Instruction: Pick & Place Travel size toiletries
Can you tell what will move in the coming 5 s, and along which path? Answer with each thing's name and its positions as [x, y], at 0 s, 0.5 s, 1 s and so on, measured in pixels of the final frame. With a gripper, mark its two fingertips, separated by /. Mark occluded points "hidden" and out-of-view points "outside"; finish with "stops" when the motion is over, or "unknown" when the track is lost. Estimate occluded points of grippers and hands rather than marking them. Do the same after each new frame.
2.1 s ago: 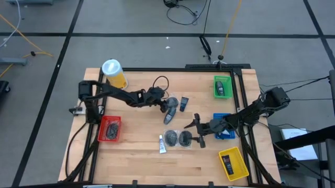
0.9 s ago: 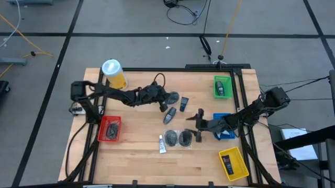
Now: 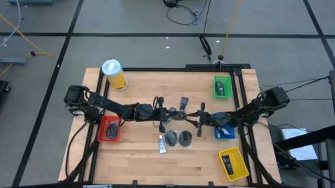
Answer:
bagged round black sponge: [180, 115] [179, 125] [174, 136] [174, 137] [173, 134] [171, 131] [167, 127] [150, 123] [117, 132] hidden [111, 133]
robot's left gripper: [177, 113]/[177, 114] [174, 110]/[174, 118] [176, 125]/[171, 133] [174, 132]/[169, 139] [174, 129]/[168, 137] [174, 129]/[168, 136] [172, 127]/[171, 128] [151, 123]/[150, 124] [112, 126]/[111, 128] [105, 131]/[104, 132] [112, 128]/[109, 132]
robot's right gripper: [185, 119]/[185, 115] [186, 124]/[186, 124] [182, 133]/[182, 133] [180, 133]/[180, 133] [179, 135]/[179, 135] [177, 126]/[177, 126] [177, 124]/[176, 123] [180, 131]/[179, 126] [181, 133]/[180, 128] [182, 137]/[181, 132] [182, 137]/[181, 132]

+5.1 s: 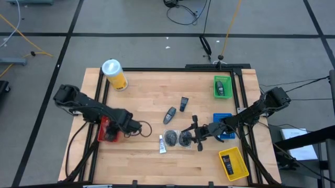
robot's left gripper: [112, 126]/[110, 131] [121, 118]/[121, 124] [168, 119]/[167, 123] [165, 108]/[166, 112] [159, 106]/[160, 110] [159, 109]/[160, 112] [162, 117]/[163, 121] [163, 115]/[163, 119] [157, 111]/[159, 114] stops
robot's right gripper: [182, 137]/[181, 132] [182, 138]/[181, 133] [188, 121]/[189, 116] [182, 116]/[185, 106] [179, 106]/[186, 98] [176, 110]/[179, 100] [171, 117]/[169, 106] [172, 121]/[168, 112] [170, 121]/[169, 114] [174, 118]/[176, 112] [206, 98]/[212, 94]

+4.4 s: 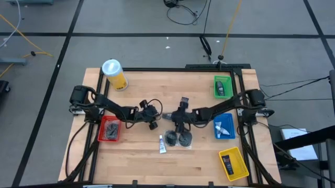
dark grey roll-on bottle: [171, 116] hidden hidden hidden hidden [216, 88] stops
robot's right gripper: [171, 119]/[173, 112] [199, 103]/[204, 99] [219, 87]/[226, 86] [224, 85]/[231, 85] [220, 86]/[228, 84] [216, 84]/[224, 82] [192, 98]/[196, 93] [179, 111]/[182, 103] [175, 109]/[182, 102] [177, 103]/[185, 98] [179, 106]/[186, 102]

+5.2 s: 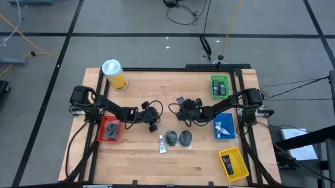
small black tube: [182, 103] [186, 117] hidden hidden [234, 161] stops
robot's left gripper: [159, 114]/[160, 117] [159, 114]/[160, 117] [159, 114]/[160, 117] [159, 115]/[160, 119] [159, 118]/[160, 122] [159, 119]/[160, 123] [159, 118]/[160, 121] [159, 118]/[160, 121] [159, 117]/[160, 121] [165, 122]/[166, 126] [163, 123]/[166, 129]
robot's right gripper: [180, 107]/[185, 104] [185, 119]/[186, 117] [223, 145]/[226, 144] [232, 161]/[235, 159] [234, 168]/[238, 165] [223, 163]/[228, 159] [202, 160]/[203, 156] [215, 161]/[215, 161] [198, 143]/[198, 142] [189, 134]/[190, 129] [186, 138]/[187, 130]

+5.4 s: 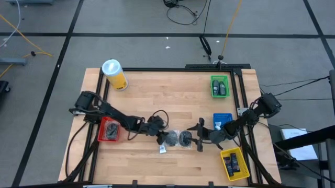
bagged round black sponge: [171, 138] [167, 135] [162, 132] [151, 130] [134, 129] [117, 127] [110, 128] [110, 130] [110, 133] stops
robot's left gripper: [165, 127]/[169, 133] [169, 129]/[170, 132] [168, 126]/[168, 126] [137, 127]/[137, 127] [111, 125]/[111, 125] [110, 119]/[110, 119] [109, 117]/[112, 120] [105, 122]/[109, 124] [105, 123]/[105, 124] [105, 121]/[110, 124] [115, 127]/[116, 127]

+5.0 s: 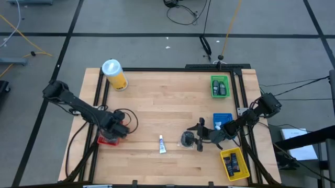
bagged round black sponge: [110, 135] [110, 135] [111, 135] [117, 133] [117, 133] [117, 133] [117, 133] [118, 130] stops
bagged round black sponge: [111, 133] [111, 133] [111, 133] [117, 132] [118, 131] [118, 131] [118, 131] stops
red plastic basket: [111, 132] [111, 132] [111, 132] [117, 131] [117, 130] [118, 130] [119, 130] [117, 127] stops
robot's left gripper: [115, 127]/[116, 127] [115, 129]/[115, 129] [111, 132]/[111, 132] [118, 126]/[118, 127] [117, 121]/[117, 121] [117, 120]/[117, 120] [124, 121]/[124, 121] [121, 118]/[121, 118] [123, 117]/[124, 117] [157, 122]/[157, 122] [161, 125]/[161, 126]
robot's right gripper: [185, 137]/[186, 130] [185, 137]/[186, 130] [186, 137]/[186, 130] [186, 137]/[186, 130] [186, 137]/[186, 130] [186, 137]/[186, 130] [186, 137]/[186, 130] [186, 137]/[186, 130] [186, 137]/[186, 130] [185, 142]/[185, 134] [181, 143]/[180, 131]

